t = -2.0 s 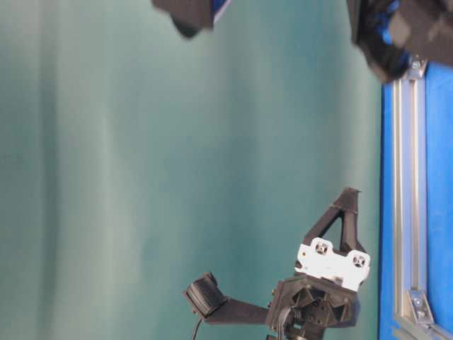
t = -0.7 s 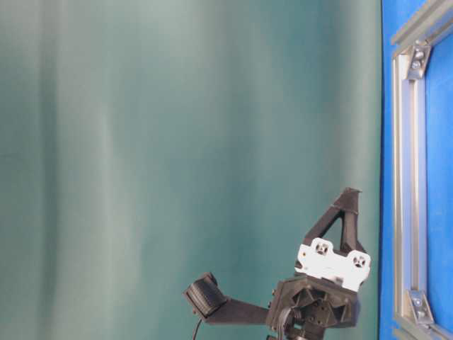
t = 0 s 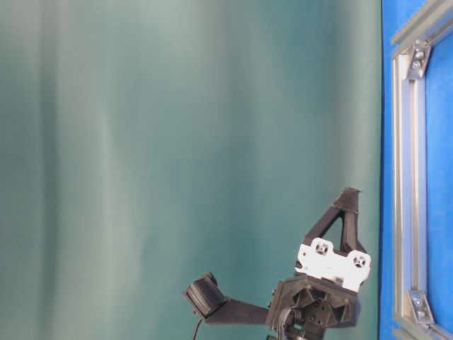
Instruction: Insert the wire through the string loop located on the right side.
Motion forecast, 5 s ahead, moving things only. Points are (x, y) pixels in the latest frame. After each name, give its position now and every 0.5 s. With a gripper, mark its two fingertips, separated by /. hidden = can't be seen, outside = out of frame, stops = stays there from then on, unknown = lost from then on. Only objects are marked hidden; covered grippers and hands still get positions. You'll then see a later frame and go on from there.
left gripper: (355, 189)/(353, 188) (355, 189)/(353, 188) (355, 189)/(353, 188) (355, 189)/(353, 188) (355, 189)/(353, 188) (355, 189)/(353, 188) (356, 189)/(354, 188) (359, 187)/(357, 186) (407, 171)/(404, 170) (428, 159)/(425, 157) (417, 75)/(414, 74)

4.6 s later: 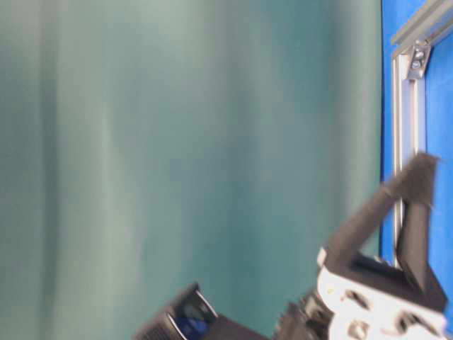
left gripper: (431, 157)/(427, 155) (413, 53)/(410, 52) (412, 9)/(409, 9) (425, 1)/(412, 1) (432, 0)/(416, 0) outside outside outside outside outside outside

